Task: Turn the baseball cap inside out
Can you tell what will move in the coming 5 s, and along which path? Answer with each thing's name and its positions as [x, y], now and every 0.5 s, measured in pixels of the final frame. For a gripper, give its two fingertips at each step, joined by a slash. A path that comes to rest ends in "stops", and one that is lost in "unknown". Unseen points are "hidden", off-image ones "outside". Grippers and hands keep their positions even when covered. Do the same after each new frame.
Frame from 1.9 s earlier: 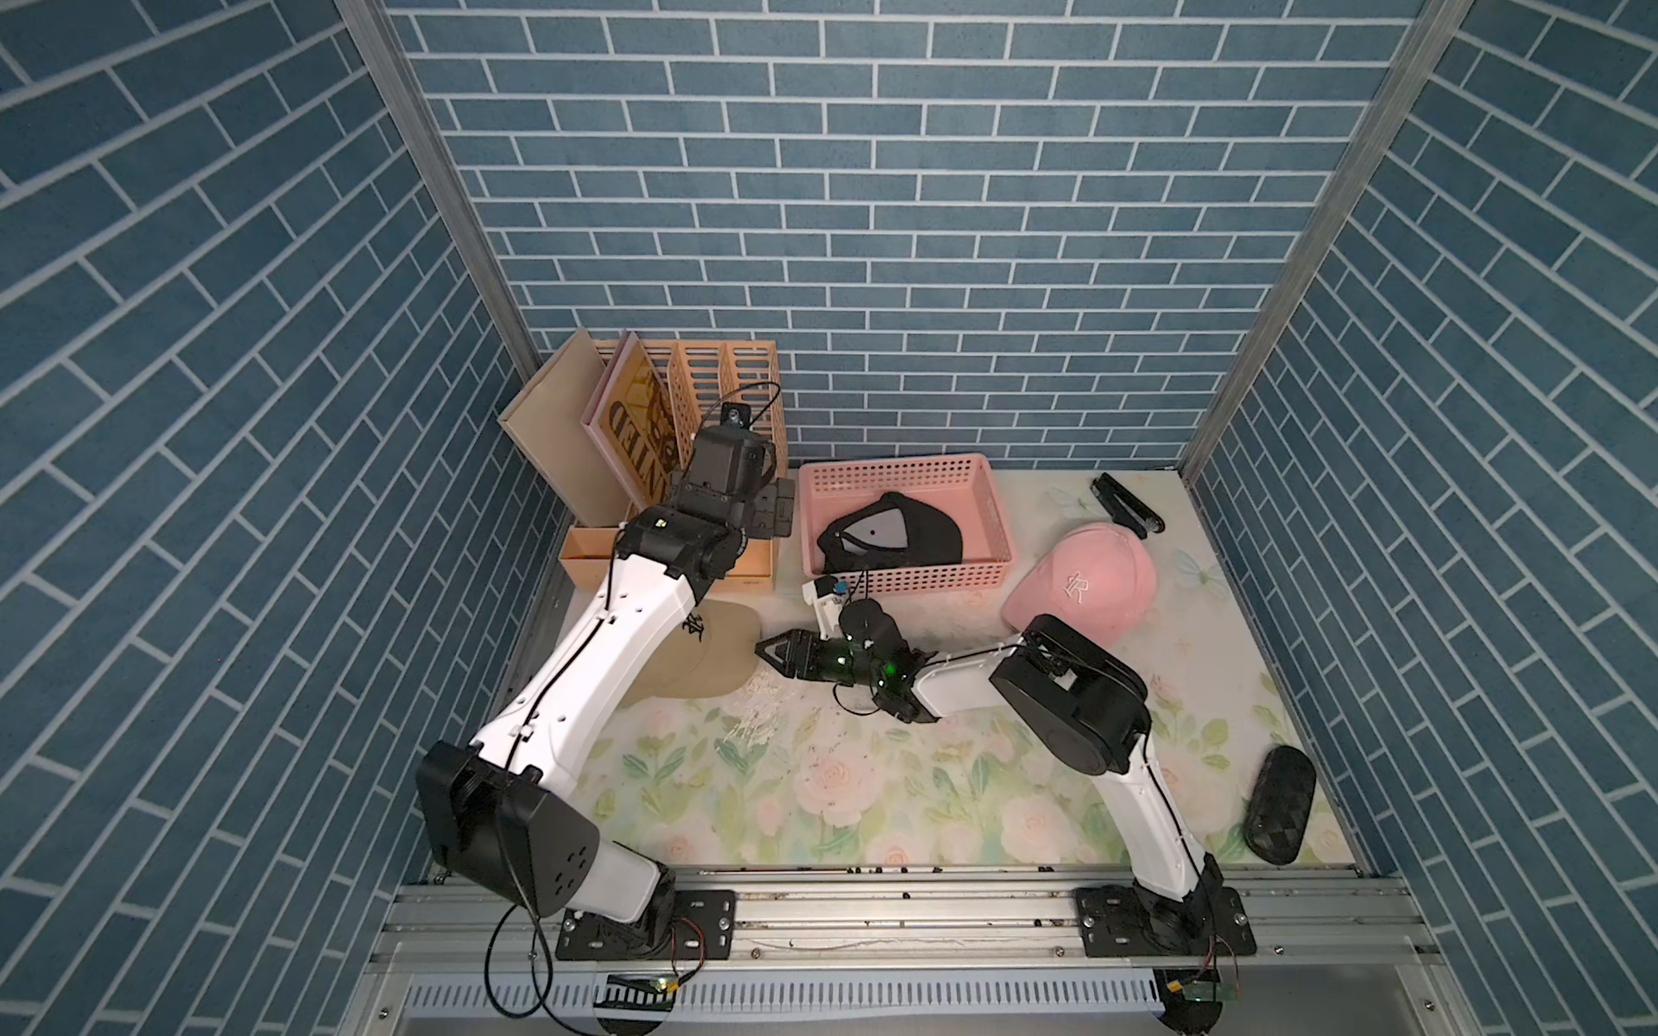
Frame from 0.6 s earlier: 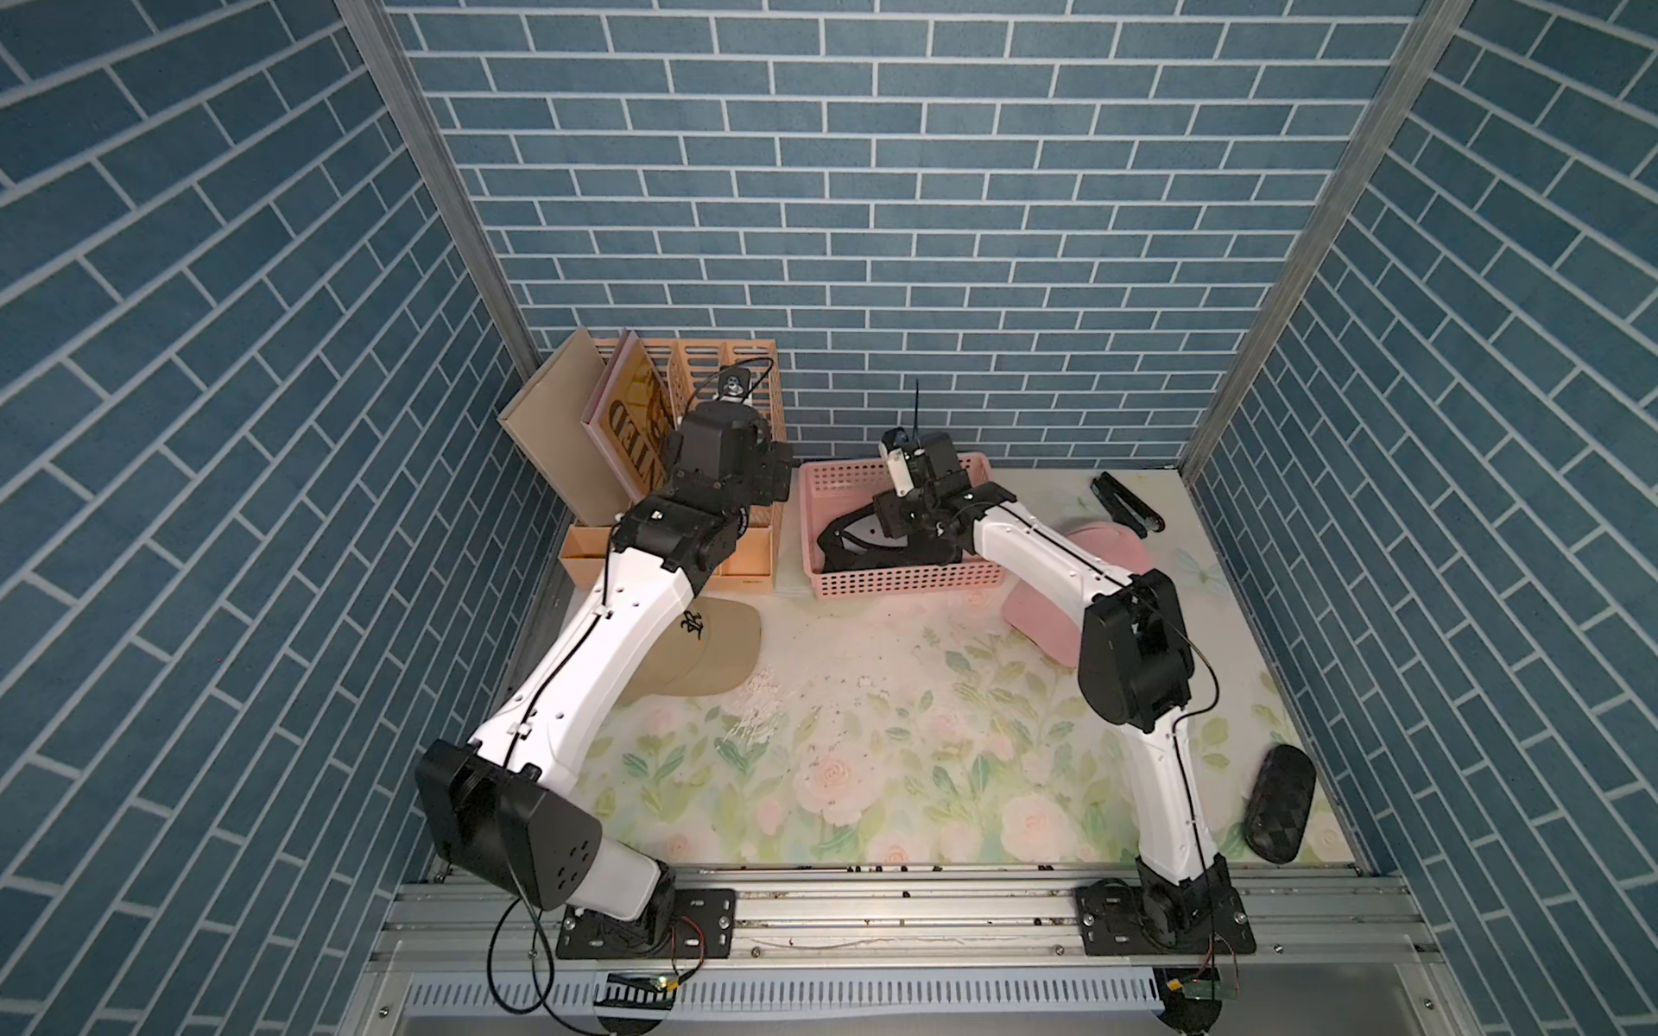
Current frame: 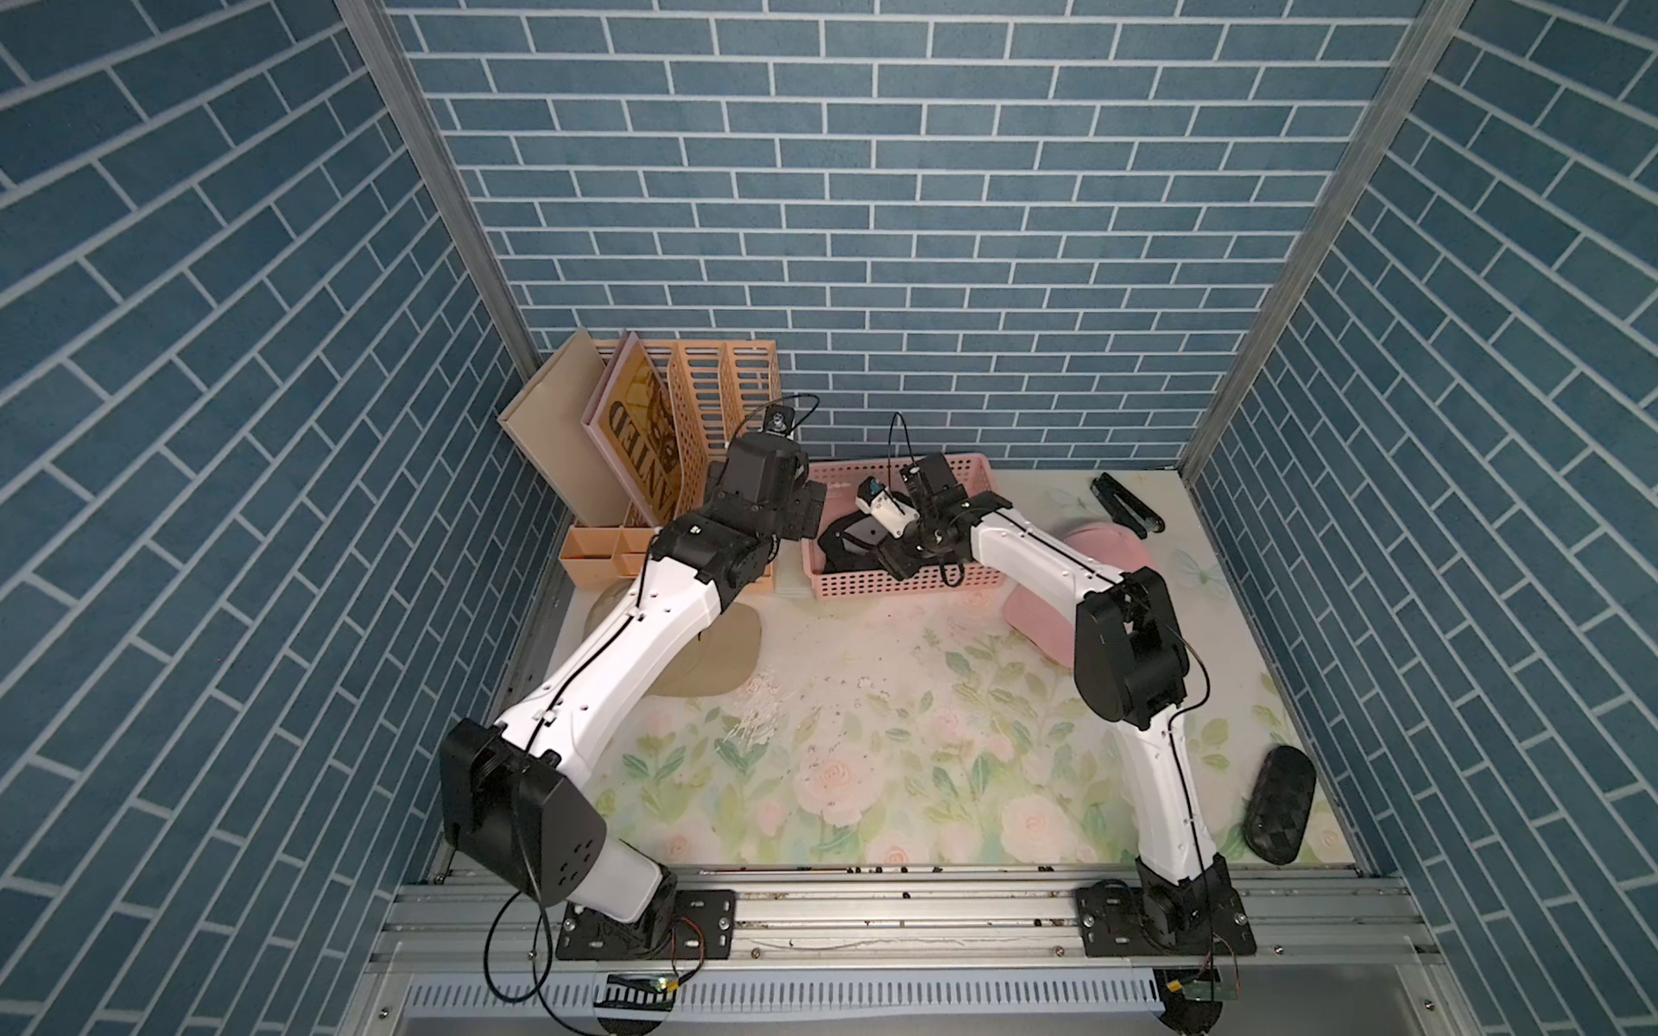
black baseball cap: [889, 536] [889, 536] [889, 534] [889, 532] [893, 529] [914, 524] [924, 531] [920, 543] [915, 555] [913, 570] [916, 596]
robot's left gripper: [738, 474]/[806, 489] [739, 476]/[807, 491] [748, 482]/[813, 498] [759, 483]/[824, 501] [769, 486]/[831, 504] [793, 492]/[852, 509] [825, 501]/[880, 541] [847, 486]/[893, 540] [897, 534]/[909, 559] [879, 542]/[881, 545] [893, 573]/[894, 579]
robot's right gripper: [875, 562]/[897, 539] [875, 551]/[894, 531] [901, 505]/[933, 492] [891, 518]/[926, 507] [904, 521]/[905, 520] [932, 467]/[933, 467] [944, 500]/[945, 499] [948, 535]/[949, 534] [940, 545]/[941, 544] [941, 566]/[960, 542] [965, 577]/[989, 546]

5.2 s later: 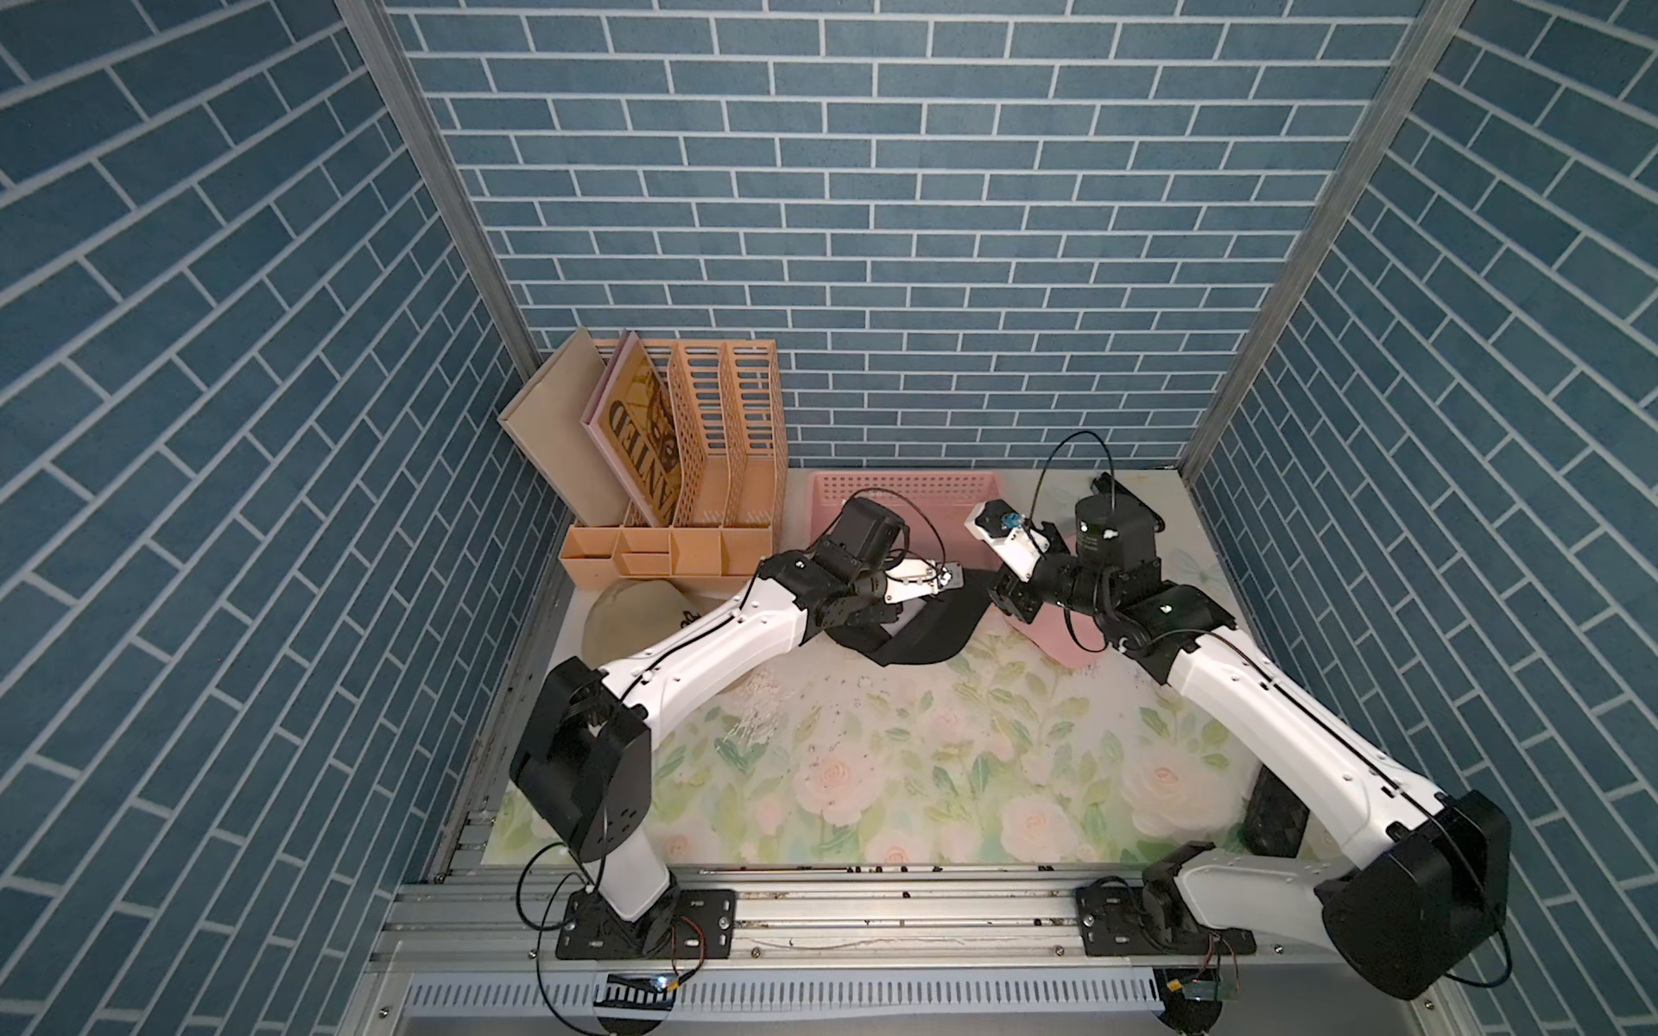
black baseball cap: [917, 606] [914, 606] [941, 576] [962, 537] [902, 531] [924, 545] [921, 546] [920, 538] [908, 534] [914, 548] [920, 553]
robot's left gripper: [896, 575]/[896, 581] [896, 573]/[897, 580] [893, 547]/[894, 551] [892, 501]/[912, 528] [811, 428]/[851, 436] [865, 496]/[908, 510] [859, 512]/[900, 529] [858, 518]/[861, 519] [858, 511]/[859, 511] [863, 501]/[865, 500] [852, 459]/[874, 458]
robot's right gripper: [960, 573]/[981, 540] [953, 592]/[968, 558] [948, 564]/[949, 561] [1013, 544]/[1016, 541] [947, 572]/[948, 568] [947, 572]/[947, 569] [935, 571]/[935, 568] [949, 563]/[950, 560] [944, 566]/[946, 562] [957, 548]/[959, 545] [971, 526]/[974, 524]

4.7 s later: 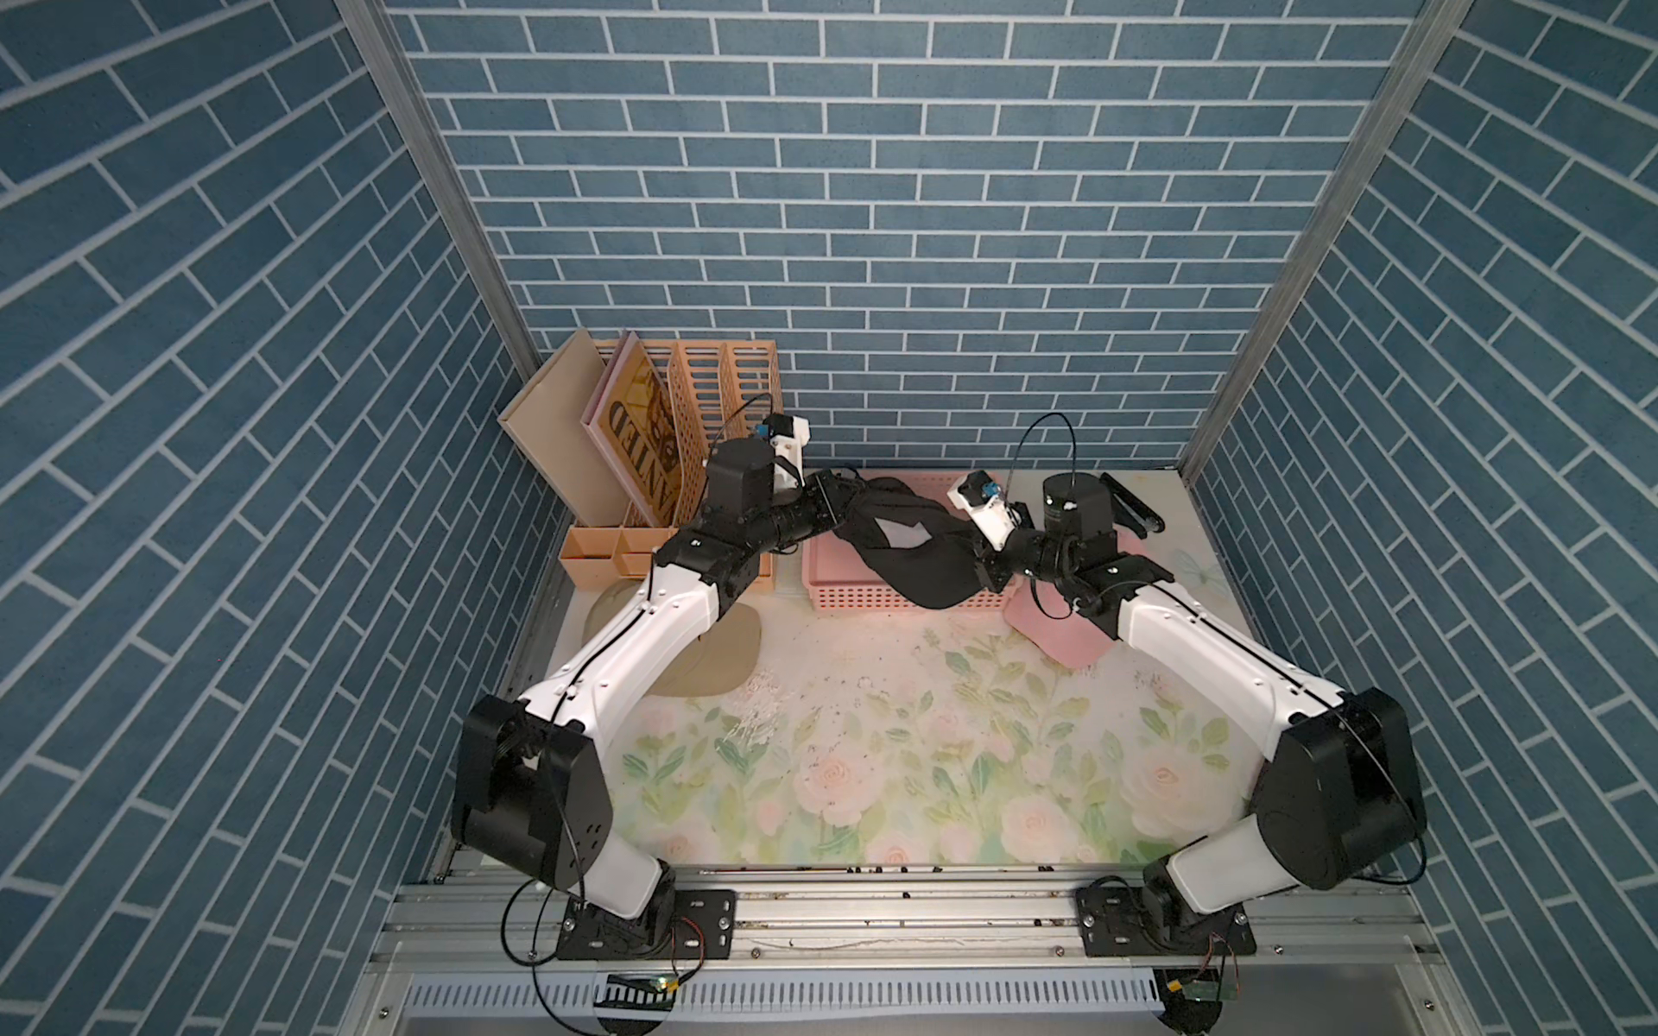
black baseball cap: [912, 541] [927, 564] [941, 575] [947, 569] [945, 593] [939, 611] [930, 608] [937, 597] [938, 577] [934, 549] [935, 560]
robot's left gripper: [856, 485]/[858, 484] [829, 463]/[871, 478] [818, 499]/[856, 549] [860, 489]/[875, 555] [896, 521]/[895, 592] [894, 537]/[892, 602] [912, 574]/[906, 616] [893, 586]/[894, 593] [871, 511]/[874, 514] [873, 503]/[876, 504] [921, 519]/[924, 519]
robot's right gripper: [951, 533]/[953, 531] [979, 553]/[981, 551] [985, 582]/[985, 578] [1002, 575]/[1003, 570] [987, 596]/[988, 591] [976, 617]/[977, 612] [975, 604]/[975, 600] [980, 603]/[981, 599] [963, 552]/[965, 548] [951, 535]/[958, 530] [967, 553]/[996, 537]

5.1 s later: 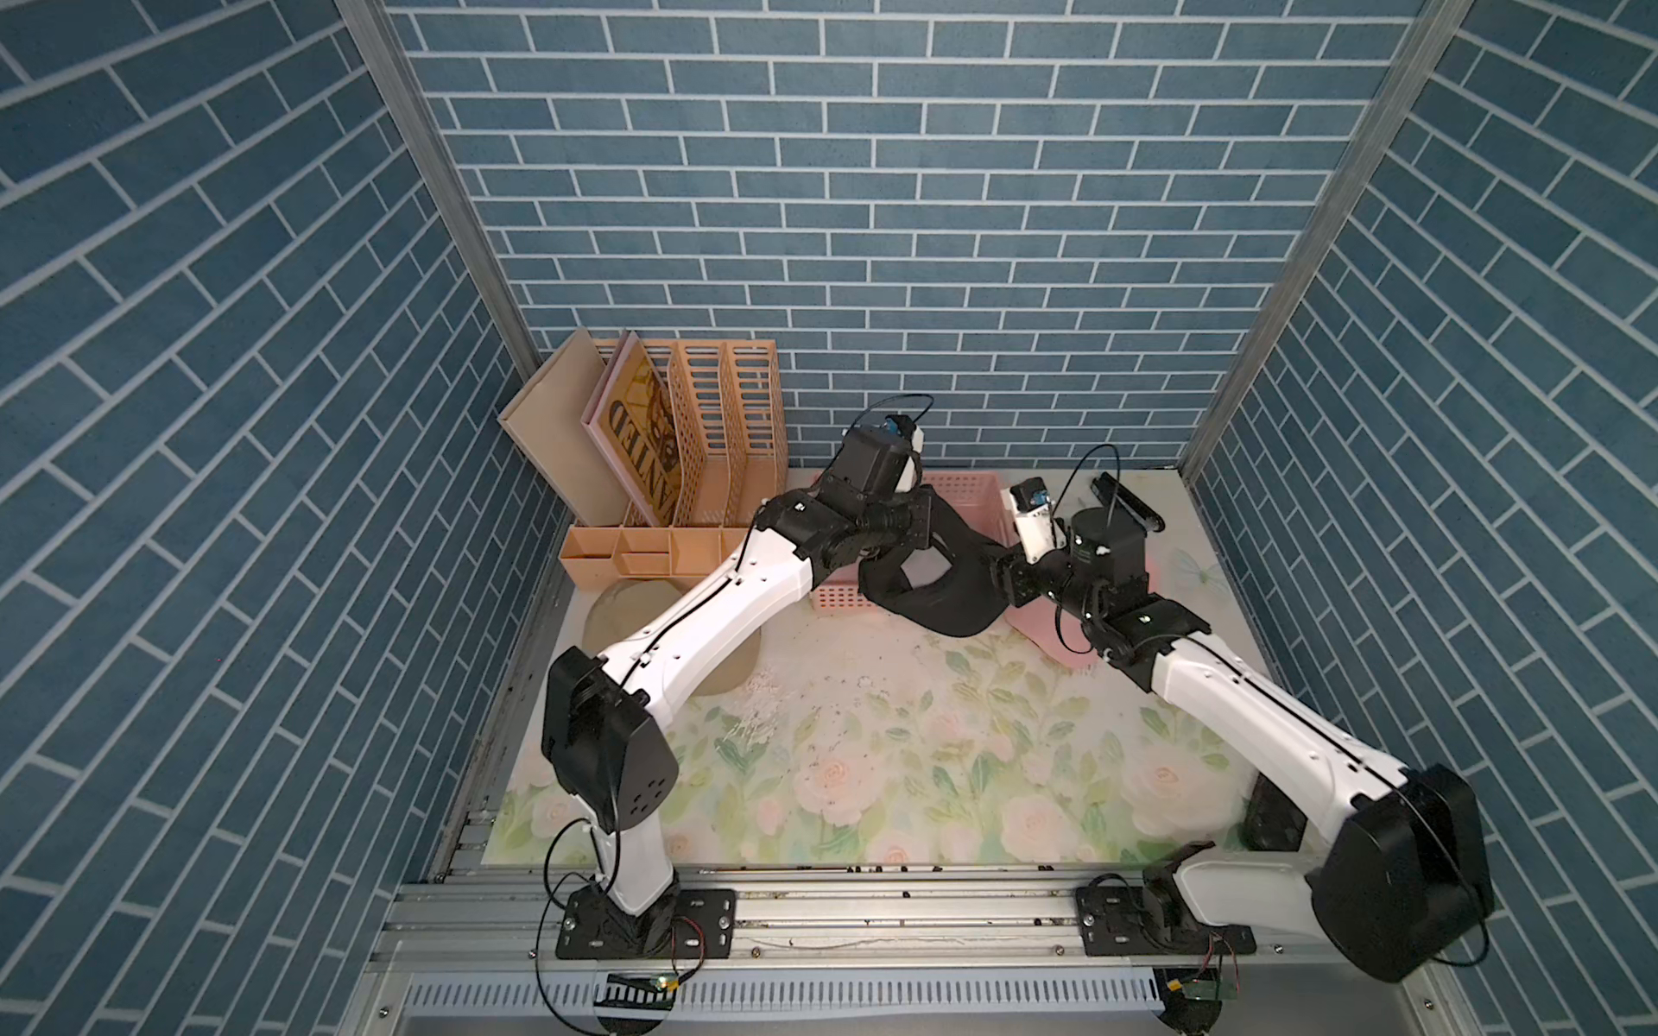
black baseball cap: [935, 565] [943, 562] [926, 560] [911, 550] [875, 544] [888, 531] [866, 530] [864, 533] [877, 545] [886, 544] [898, 531]
robot's left gripper: [925, 509]/[929, 510] [932, 508]/[936, 508] [931, 504]/[934, 504] [914, 515]/[917, 514] [886, 503]/[890, 502] [880, 490]/[883, 487] [876, 492]/[878, 489] [868, 491]/[870, 488] [907, 498]/[910, 496] [890, 489]/[920, 485] [804, 409]/[878, 416]
robot's right gripper: [977, 547]/[1016, 527] [1014, 513]/[1035, 503] [925, 570]/[930, 566] [864, 516]/[878, 508] [919, 539]/[948, 524] [874, 601]/[911, 573] [870, 572]/[917, 557] [907, 563]/[913, 560] [900, 589]/[904, 584] [894, 580]/[897, 576] [904, 514]/[907, 511]

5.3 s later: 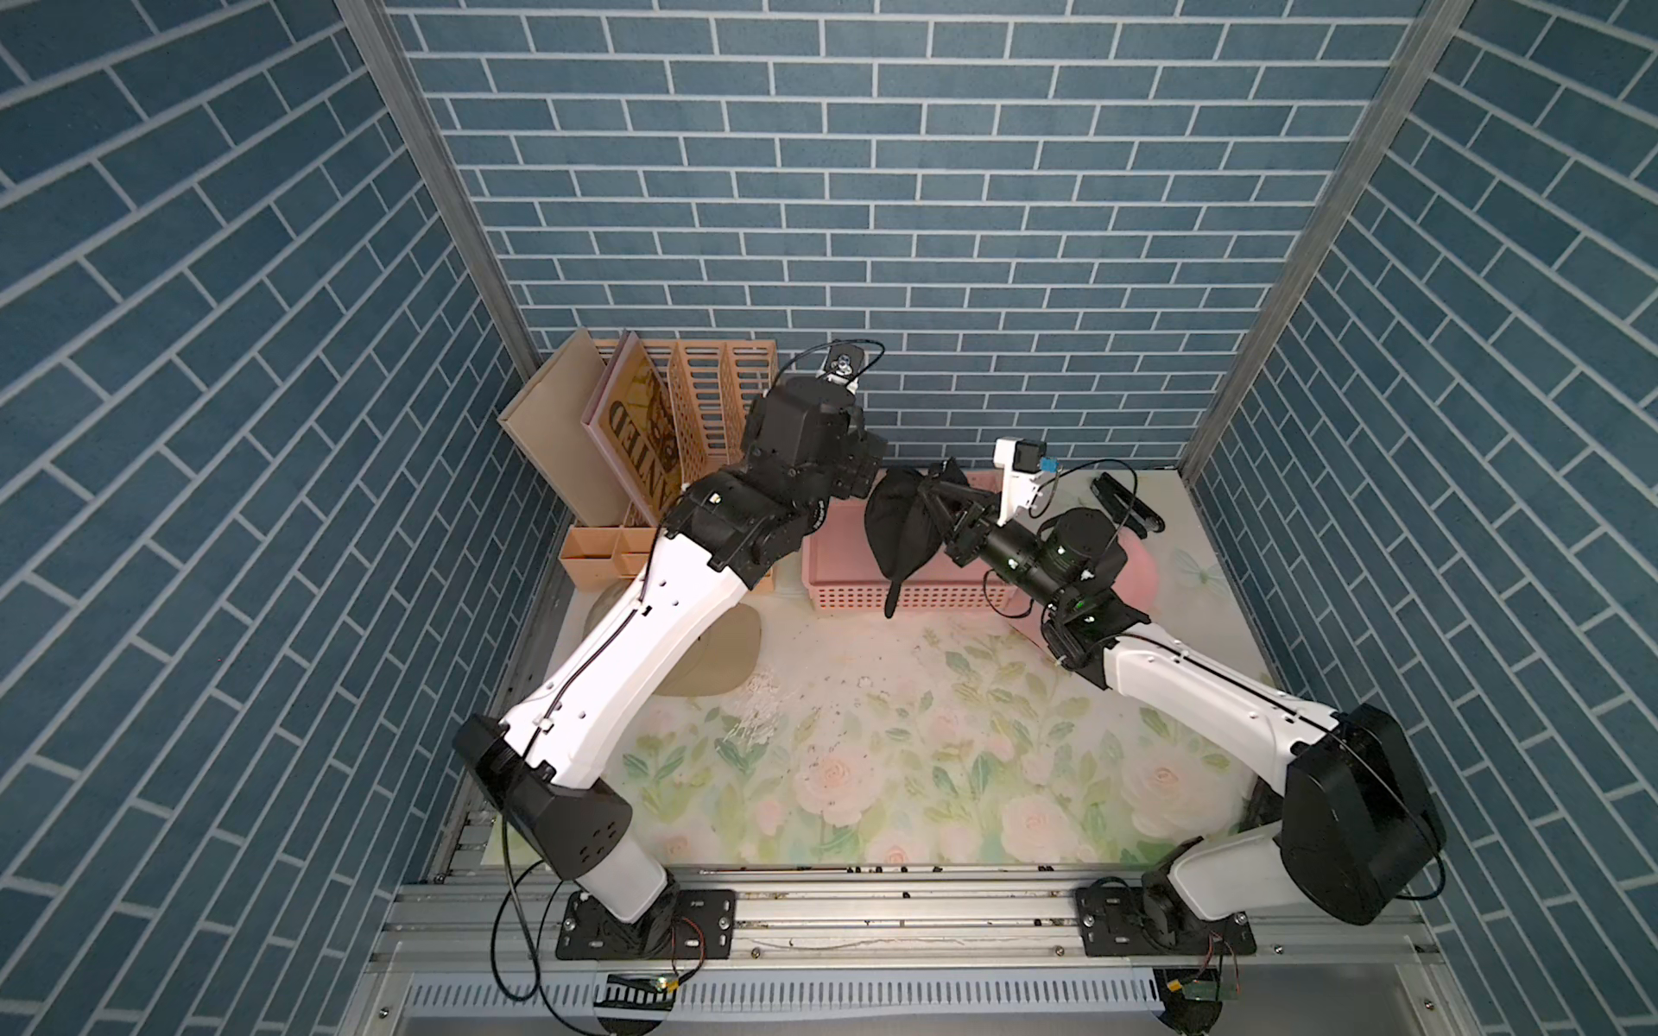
black baseball cap: [909, 526] [971, 479] [958, 484] [962, 492] [967, 513] [967, 533] [959, 524] [944, 507] stops
robot's left gripper: [782, 407]/[859, 435] [824, 486]/[895, 522] [855, 500]/[924, 533] [864, 500]/[896, 513] [908, 544]/[910, 545] [910, 569]/[912, 570] [900, 561]/[902, 563] [872, 535]/[874, 537] [858, 542]/[860, 545] stops
robot's right gripper: [924, 483]/[927, 482] [972, 428]/[975, 428] [964, 416]/[967, 416] [977, 430]/[980, 430] [982, 435]/[986, 434] [971, 469]/[1018, 448] [969, 503]/[1023, 462] [1014, 515]/[1075, 470] [995, 539]/[1039, 482] [958, 540]/[986, 480] [963, 497]/[972, 480]

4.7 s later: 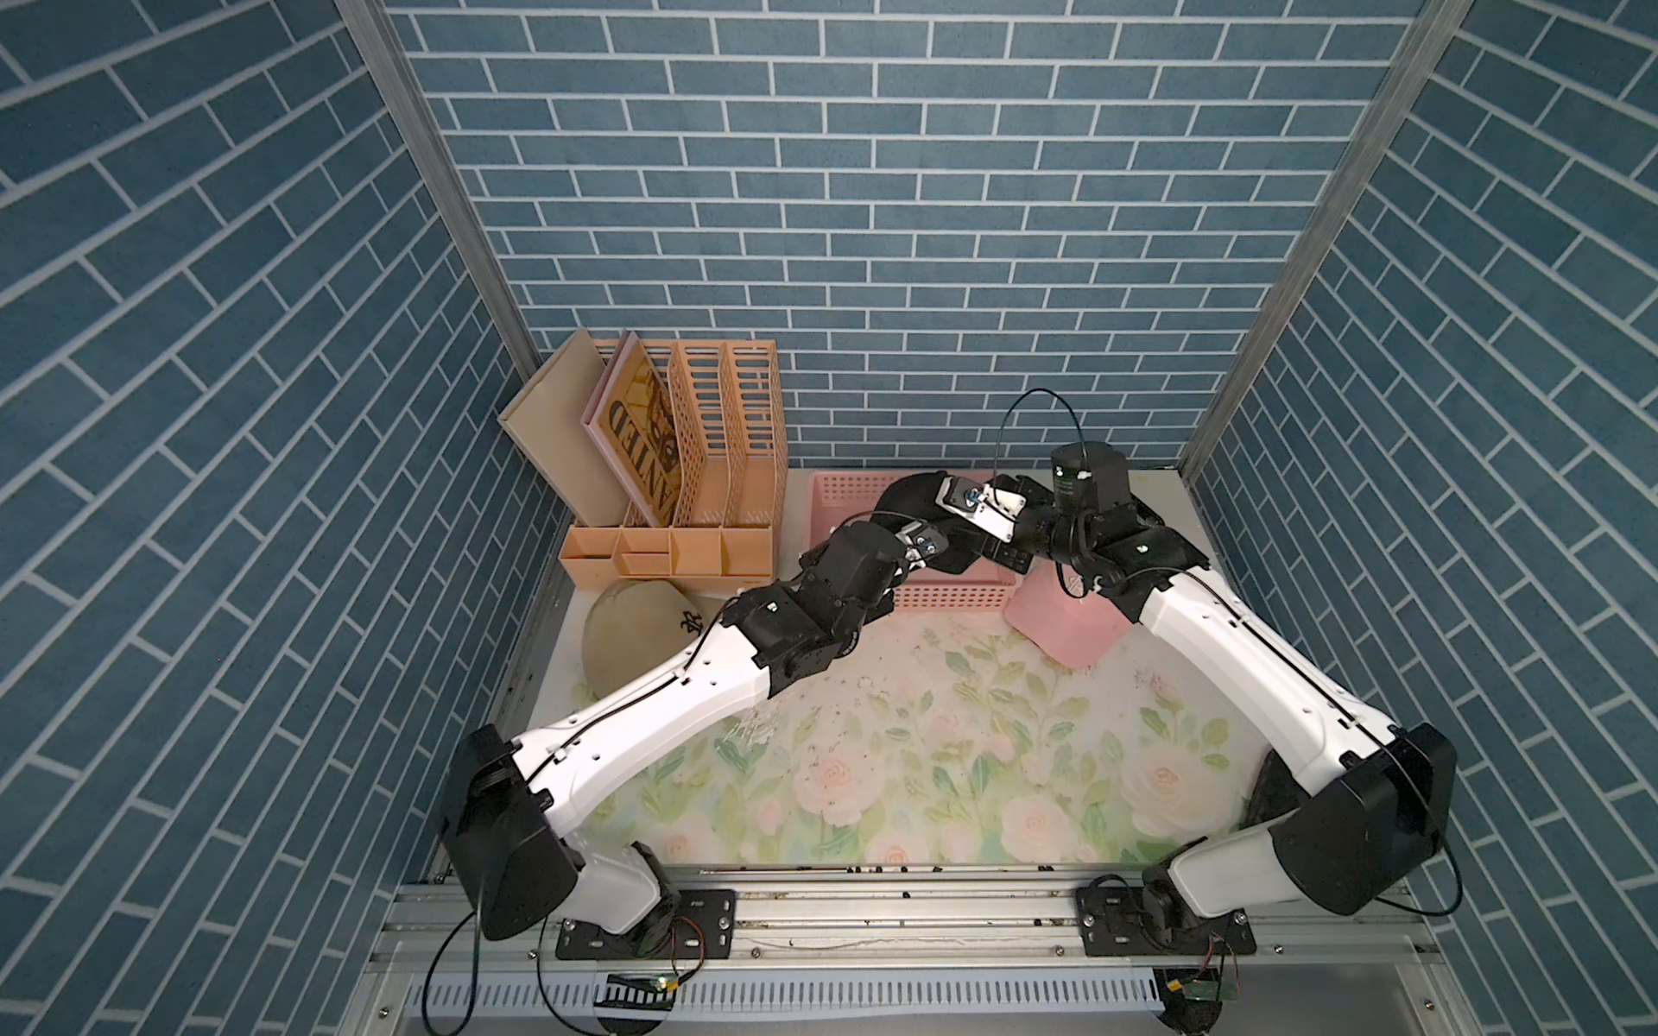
black baseball cap: [933, 526] [935, 508] [943, 521] [926, 483] [944, 504] [947, 505] [942, 492] [957, 500] [950, 495] [946, 494] [965, 509]
robot's left gripper: [861, 550]/[862, 553] [867, 542]/[869, 544] [881, 552]/[884, 553] [866, 527]/[868, 527] [908, 551]/[910, 552] [900, 554]/[903, 555] [892, 545]/[895, 546] [905, 553]/[908, 554] [906, 553]/[909, 554] [894, 548]/[897, 548] [908, 560]/[911, 561]
robot's right gripper: [957, 529]/[971, 494] [975, 476]/[998, 452] [977, 453]/[999, 438] [975, 475]/[988, 465] [901, 470]/[904, 468] [888, 413]/[918, 401] [943, 439]/[969, 431] [954, 412]/[987, 406] [944, 422]/[981, 412] [983, 476]/[1028, 463] [1009, 496]/[1056, 485]

